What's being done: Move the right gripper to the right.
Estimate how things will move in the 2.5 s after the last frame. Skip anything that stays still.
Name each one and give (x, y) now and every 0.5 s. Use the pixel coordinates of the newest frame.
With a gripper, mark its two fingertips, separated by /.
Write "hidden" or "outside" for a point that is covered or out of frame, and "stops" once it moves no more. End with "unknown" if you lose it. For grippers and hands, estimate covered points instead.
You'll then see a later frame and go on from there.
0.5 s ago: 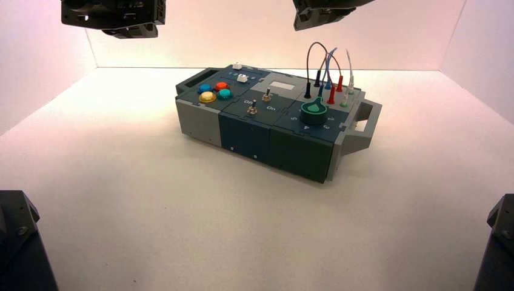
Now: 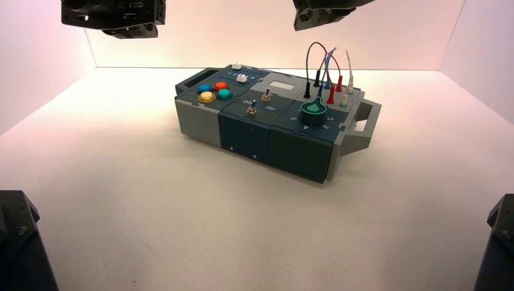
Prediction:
robot's right gripper: (299, 24)/(301, 23) (313, 27)/(315, 27) (373, 16)/(375, 16) outside (457, 6)/(457, 6) (457, 7)/(457, 7)

